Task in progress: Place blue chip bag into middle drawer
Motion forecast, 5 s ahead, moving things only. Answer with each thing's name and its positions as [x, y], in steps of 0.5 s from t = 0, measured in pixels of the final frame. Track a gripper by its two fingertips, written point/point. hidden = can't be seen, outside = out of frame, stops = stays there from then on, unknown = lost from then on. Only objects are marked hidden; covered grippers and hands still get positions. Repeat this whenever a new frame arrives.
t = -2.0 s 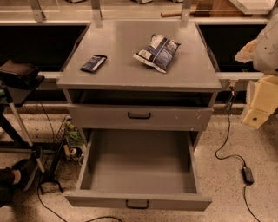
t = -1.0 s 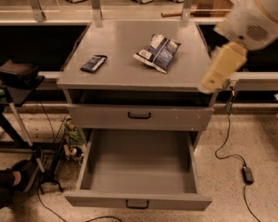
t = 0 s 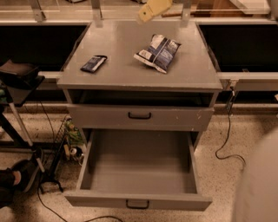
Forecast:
robot gripper with yellow fingers: [140, 21]/[170, 1] [134, 20]/[169, 12] [127, 19]/[168, 23] [122, 19]/[167, 30] [119, 20]/[165, 29] [117, 22]/[164, 29] [117, 26]/[165, 32] [118, 28]/[165, 32] [125, 37]/[171, 39] [130, 45]/[174, 47] [131, 54]/[173, 54]

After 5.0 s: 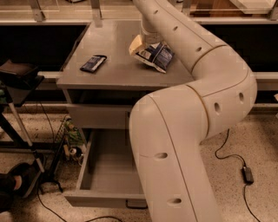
blue chip bag: [158, 53] [159, 54] [161, 54] [170, 49] [192, 37] [209, 33] [215, 33] [214, 30] [217, 27] [224, 24] [190, 46]
robot gripper with yellow fingers: [131, 54]/[173, 54] [138, 61]/[170, 58] [145, 61]/[166, 57] [158, 55]/[173, 51] [182, 42]/[203, 38] [202, 40]/[221, 36] [212, 42]/[228, 37] [210, 40]/[225, 35] [213, 37]/[228, 31] [220, 35]/[233, 27] [187, 68]/[199, 47]

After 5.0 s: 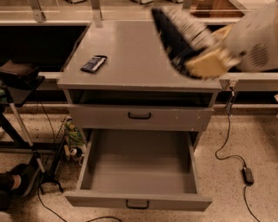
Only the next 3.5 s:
blue chip bag: [190, 46] [135, 106] [120, 145] [114, 165] [112, 169] [113, 167] [114, 166] [112, 171]
robot gripper with yellow fingers: [187, 68]/[199, 47] [139, 121]/[147, 108] [124, 155]/[131, 145] [116, 173]/[123, 164] [112, 176]/[118, 166] [112, 173]/[119, 165] [112, 173]/[121, 164] [105, 174]/[130, 157]

